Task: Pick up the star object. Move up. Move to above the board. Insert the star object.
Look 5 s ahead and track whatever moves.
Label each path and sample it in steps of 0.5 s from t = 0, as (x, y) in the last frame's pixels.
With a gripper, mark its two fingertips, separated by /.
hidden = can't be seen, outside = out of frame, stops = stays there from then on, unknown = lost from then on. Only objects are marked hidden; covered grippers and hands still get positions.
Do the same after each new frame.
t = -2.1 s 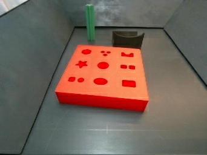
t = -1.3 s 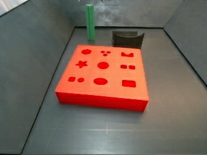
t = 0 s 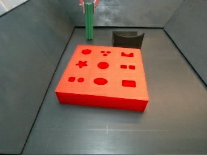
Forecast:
green star peg: (89, 21) (90, 22) (89, 15) (84, 6) (82, 1) (87, 1) (91, 1) (96, 1) (96, 3) (93, 4) (91, 5)
gripper: (94, 13)/(86, 13) (94, 14)/(86, 14) (95, 6)/(86, 6) outside outside outside outside outside outside outside outside

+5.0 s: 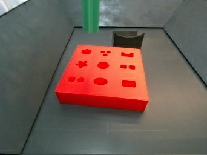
green star peg: (91, 5) (90, 6) (89, 7) (87, 10) (85, 15) (83, 22) (81, 31) (80, 38) stops
gripper: outside outside outside outside outside (92, 6)/(75, 4) (90, 25)/(75, 24) (88, 29)/(73, 29) stops

